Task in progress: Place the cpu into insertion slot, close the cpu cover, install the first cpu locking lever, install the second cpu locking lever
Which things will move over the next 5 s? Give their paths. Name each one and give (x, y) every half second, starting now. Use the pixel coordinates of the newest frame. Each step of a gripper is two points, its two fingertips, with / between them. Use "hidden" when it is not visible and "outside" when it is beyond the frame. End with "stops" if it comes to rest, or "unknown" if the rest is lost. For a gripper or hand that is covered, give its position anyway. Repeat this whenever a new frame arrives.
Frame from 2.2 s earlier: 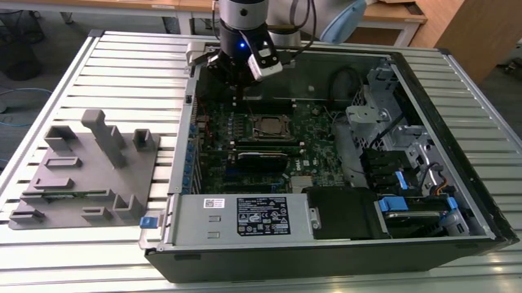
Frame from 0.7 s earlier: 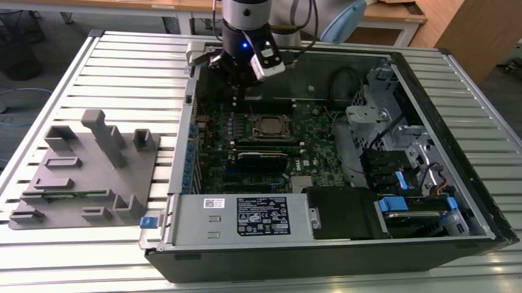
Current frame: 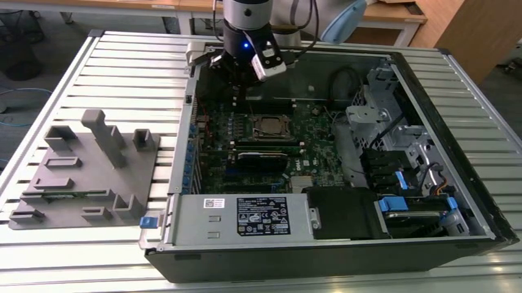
metal CPU locking lever: (250, 107) (251, 107) (252, 106) (257, 106) (267, 107) stops
gripper: (244, 105)/(243, 105) (245, 105)/(245, 105) (248, 105)/(248, 105) (252, 105)/(252, 105) (257, 105)/(257, 105) stops

